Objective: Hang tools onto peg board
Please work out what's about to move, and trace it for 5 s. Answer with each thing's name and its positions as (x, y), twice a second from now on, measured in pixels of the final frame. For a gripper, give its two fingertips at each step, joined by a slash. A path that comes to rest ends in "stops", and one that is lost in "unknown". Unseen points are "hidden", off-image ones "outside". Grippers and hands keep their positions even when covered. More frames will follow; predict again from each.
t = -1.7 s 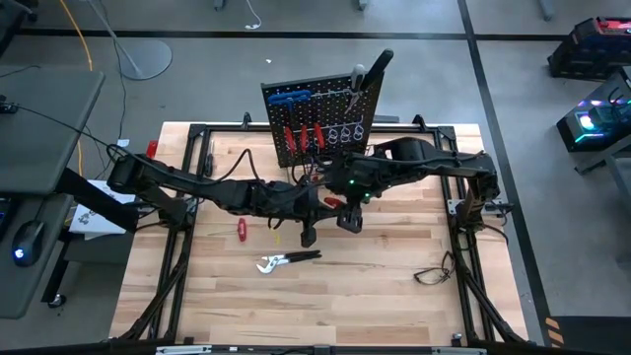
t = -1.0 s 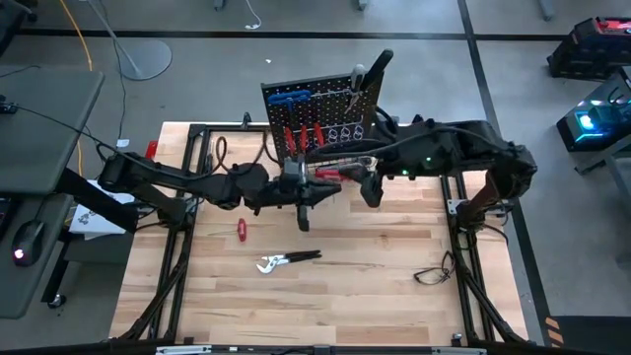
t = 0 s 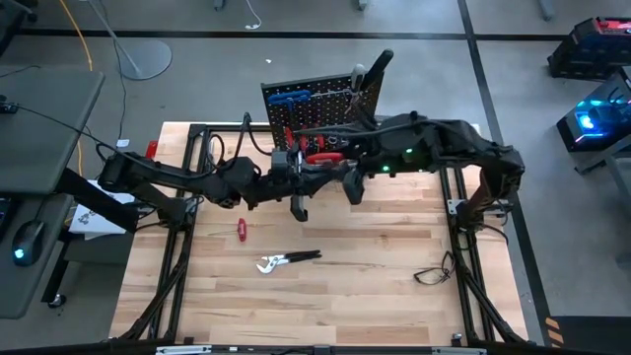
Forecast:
red-handled screwdriver: (317, 158) (324, 151) (331, 144) (335, 166) (337, 182) (344, 116) (338, 114) (337, 120) (336, 127) (335, 132) (337, 134)
robot's left gripper: (338, 170)/(338, 170) (337, 168)/(337, 168) (338, 169)/(338, 169) (317, 199)/(318, 203) (285, 197)/(285, 197) (277, 191)/(277, 191) (277, 185)/(277, 185) (276, 183)/(276, 183) (276, 183)/(276, 183) (276, 183)/(276, 183) (273, 211)/(273, 211)
robot's right gripper: (321, 168)/(327, 154) (318, 160)/(322, 153) (322, 157)/(323, 155) (354, 160)/(356, 157) (331, 179)/(332, 178) (342, 119)/(344, 118) (335, 111)/(337, 110) (332, 111)/(335, 110) (334, 120)/(337, 119) (326, 126)/(341, 119) (340, 136)/(355, 128)

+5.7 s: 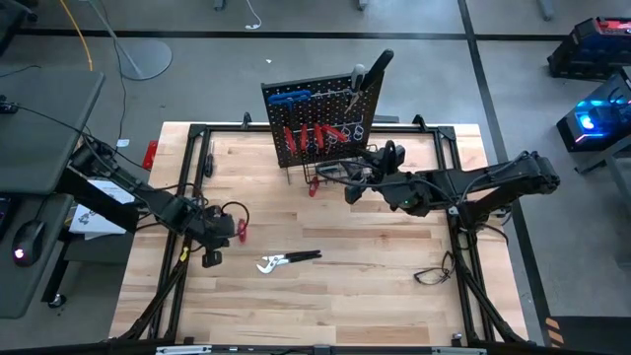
red-handled screwdriver: (242, 226) (242, 226) hidden (274, 235) (296, 234) (317, 233) (320, 230) (322, 228) (372, 207) (374, 144) (345, 125)
robot's left gripper: (228, 243)/(228, 244) (231, 228)/(233, 240) (233, 230)/(235, 236) (274, 237)/(274, 237) (315, 229)/(315, 229) (320, 233)/(320, 233) (325, 232)/(325, 232) (327, 229)/(327, 229) (311, 222)/(311, 224) (298, 224)/(299, 228) (303, 235)/(303, 238)
robot's right gripper: (343, 160)/(357, 150) (342, 169)/(355, 157) (343, 179)/(354, 167) (350, 197)/(359, 182) (339, 223)/(340, 204) (335, 238)/(332, 219) (329, 237)/(326, 218) (326, 230)/(326, 227) (367, 213)/(368, 210) (373, 144)/(375, 141) (355, 132)/(357, 130)

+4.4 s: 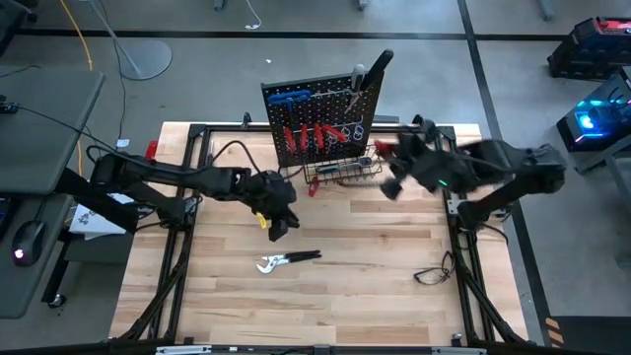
red-handled screwdriver: (382, 148) (345, 127) (344, 118) (350, 122) (352, 126) (356, 135) (356, 138) (354, 138) (354, 138) (356, 137) (360, 134)
robot's left gripper: (297, 222)/(298, 225) (303, 233)/(303, 236) (302, 239)/(302, 242) (302, 239)/(303, 242) (302, 239)/(303, 242) (302, 236)/(303, 240) stops
robot's right gripper: (378, 150)/(380, 147) (357, 132)/(358, 130) (356, 130)/(357, 127) (350, 128)/(356, 122) (348, 129)/(358, 118) (370, 151)/(378, 136) (363, 151)/(370, 137) (357, 145)/(363, 131) (363, 139)/(364, 136) (369, 140)/(370, 138) (368, 148)/(369, 146)

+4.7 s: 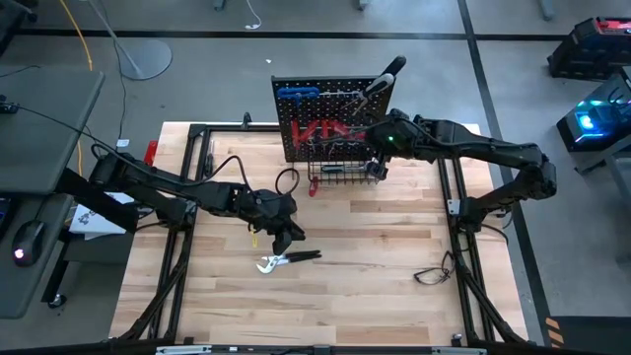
red-handled screwdriver: (357, 136) (362, 133) (368, 130) (369, 151) (368, 189) (361, 199) (354, 201) (348, 184) (359, 121) (356, 120) (356, 127)
robot's left gripper: (304, 234)/(304, 237) (304, 232)/(305, 235) (304, 232)/(305, 235) (306, 239)/(306, 243) (324, 206)/(324, 210) (338, 205)/(338, 205) (346, 212)/(346, 212) (342, 212)/(342, 212) (321, 211)/(321, 211) (320, 218)/(320, 218) (320, 222)/(320, 222)
robot's right gripper: (367, 146)/(369, 142) (370, 148)/(370, 146) (376, 140)/(377, 138) (391, 144)/(392, 141) (387, 196)/(387, 194) (356, 208)/(356, 206) (357, 210)/(357, 207) (357, 192)/(357, 190) (372, 133)/(373, 132) (366, 130)/(368, 128) (363, 134)/(366, 131)

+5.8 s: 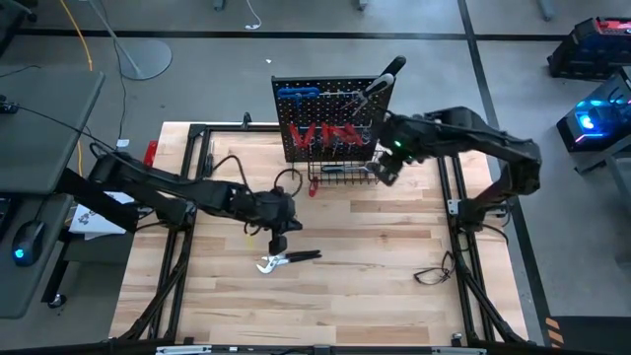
red-handled screwdriver: (314, 182) (315, 182) (316, 182) (317, 183) (322, 197) (328, 228) (331, 243) (331, 243) (331, 243) hidden hidden
robot's left gripper: (302, 227)/(302, 227) (314, 202)/(314, 202) (315, 189)/(315, 189) (316, 185)/(316, 185) (315, 199)/(315, 199) (321, 232)/(321, 232) (330, 242)/(330, 242) (329, 241)/(329, 241) (324, 241)/(324, 247) (322, 238)/(323, 249) (319, 241)/(319, 241)
robot's right gripper: (379, 159)/(387, 148) (382, 191)/(391, 181) (385, 208)/(394, 198) (385, 210)/(395, 200) (385, 210)/(394, 201) (380, 227)/(387, 216) (346, 247)/(352, 237) (350, 257)/(355, 248) (351, 262)/(357, 253) (352, 265)/(358, 257) (352, 268)/(358, 260)

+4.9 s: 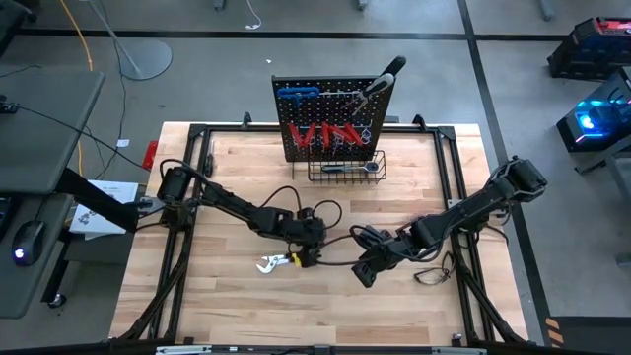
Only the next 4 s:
robot's left gripper: (319, 242)/(319, 242) (318, 236)/(318, 236) (314, 239)/(314, 239) (292, 234)/(292, 234) (282, 222)/(282, 222) stops
robot's right gripper: (352, 268)/(358, 260) (352, 268)/(357, 259) (370, 233)/(378, 227) (415, 159)/(415, 159) (405, 135)/(405, 135) (388, 133)/(388, 133) (389, 152)/(389, 152) (406, 184)/(406, 184) (390, 146)/(390, 146)

